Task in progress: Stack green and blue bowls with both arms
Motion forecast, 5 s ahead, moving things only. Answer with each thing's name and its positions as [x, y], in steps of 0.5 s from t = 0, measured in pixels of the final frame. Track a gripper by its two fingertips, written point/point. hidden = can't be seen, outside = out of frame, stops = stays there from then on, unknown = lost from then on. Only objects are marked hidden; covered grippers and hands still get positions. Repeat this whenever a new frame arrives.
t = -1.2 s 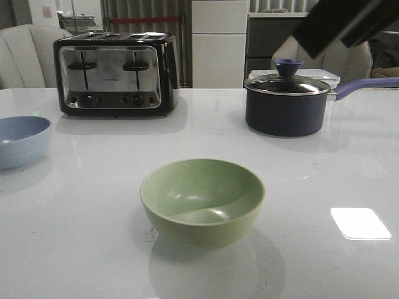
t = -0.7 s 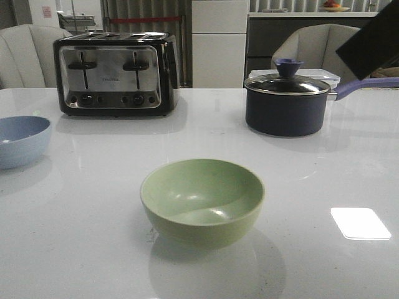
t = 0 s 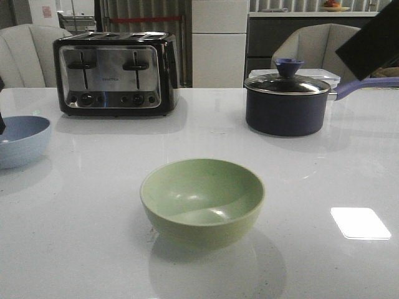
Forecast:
blue bowl: [15, 142] [19, 124] [22, 106] [27, 88] [140, 65] [208, 111] [206, 169] [203, 183] stops
robot's left gripper: outside outside outside outside [107, 54]/[115, 53] [164, 98]/[171, 99] [168, 152]/[175, 154] [164, 158]/[181, 164] [132, 52]/[158, 54] outside outside
robot's right gripper: [336, 82]/[368, 68] [336, 82]/[368, 68] [336, 82]/[368, 68] [336, 82]/[368, 68] [336, 82]/[368, 68] [336, 82]/[368, 68] [336, 82]/[368, 68] [336, 82]/[368, 68] [336, 82]/[368, 68] [335, 80]/[367, 67] [342, 93]/[374, 80]

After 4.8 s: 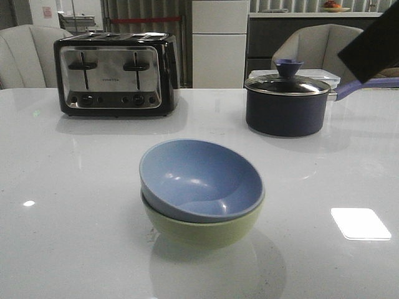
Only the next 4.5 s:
robot's right gripper: [338, 84]/[369, 70] [352, 97]/[364, 92] [352, 97]/[363, 92] [352, 97]/[363, 92] [353, 98]/[364, 93] [353, 98]/[364, 93] outside outside outside outside

